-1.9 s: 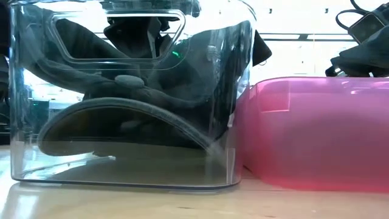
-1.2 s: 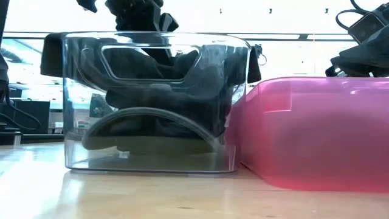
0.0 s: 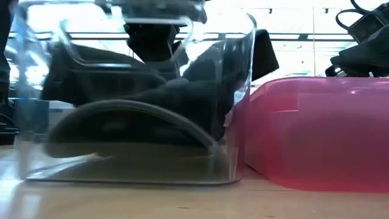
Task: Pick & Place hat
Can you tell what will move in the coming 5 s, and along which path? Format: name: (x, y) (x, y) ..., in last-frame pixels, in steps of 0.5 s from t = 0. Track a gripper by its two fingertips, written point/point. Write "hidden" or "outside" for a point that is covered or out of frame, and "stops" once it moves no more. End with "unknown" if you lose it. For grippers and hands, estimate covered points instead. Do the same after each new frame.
clear plastic bin: (135, 89) (127, 88) (118, 87) (117, 86) (117, 86) (117, 86) (117, 86) (117, 86) (117, 86) (111, 86) (101, 87)
black baseball cap: (141, 120) (133, 120) (124, 119) (123, 119) (123, 119) (123, 120) (123, 121) (123, 121) (123, 119) (117, 121) (106, 121)
black fabric hat: (157, 75) (149, 70) (141, 64) (140, 63) (140, 62) (139, 65) (138, 67) (138, 67) (141, 61) (133, 66) (119, 69)
robot's left gripper: (174, 89)/(172, 88) (166, 81)/(160, 74) (190, 42)/(184, 28) outside (245, 4)/outside (224, 15)/outside (179, 45)/(166, 21) (186, 33)/(174, 7) outside (243, 26)/outside (210, 67)/(209, 52)

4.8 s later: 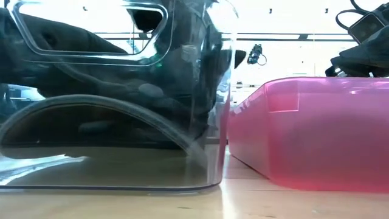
clear plastic bin: (103, 86) (96, 88) (90, 89) (83, 90) (79, 91) (76, 92) (77, 92) (90, 92) stops
black baseball cap: (109, 121) (102, 121) (94, 122) (87, 122) (83, 123) (79, 125) (80, 125) (95, 125) stops
black fabric hat: (123, 69) (113, 70) (104, 72) (95, 73) (91, 75) (88, 76) (88, 77) (100, 77) stops
robot's left gripper: (218, 55)/(217, 31) (188, 90)/(186, 81) (169, 101)/(166, 92) (173, 64)/(169, 52) (197, 54)/(196, 46) (145, 118)/(142, 112) (162, 98)/(158, 91) outside (66, 19)/(53, 8) (96, 66)/(85, 56) (111, 31)/(104, 23)

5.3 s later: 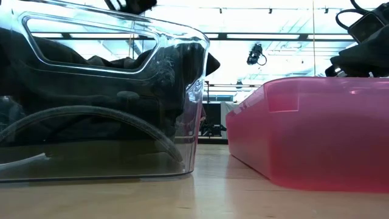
clear plastic bin: (90, 92) (90, 92) (90, 92) (98, 92) (116, 86) (137, 79) (141, 88) (144, 94) stops
black baseball cap: (95, 125) (95, 125) (95, 125) (102, 126) (119, 122) (139, 117) (144, 122) (148, 125) stops
black fabric hat: (101, 75) (101, 75) (101, 75) (108, 76) (129, 73) (152, 69) (156, 74) stops
robot's left gripper: outside outside (95, 12)/outside (85, 55)/(46, 17) (72, 54)/(70, 53) (113, 10)/outside (125, 14)/outside (135, 5)/outside outside outside outside

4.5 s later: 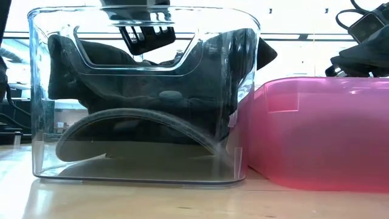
robot's left gripper: outside outside outside (168, 54)/(160, 45) (139, 58)/(133, 51) (128, 70)/(123, 64) (125, 36)/(118, 29) (110, 35)/(105, 28) (102, 22)/(96, 14) (101, 43)/(94, 37) (99, 50)/(91, 44)

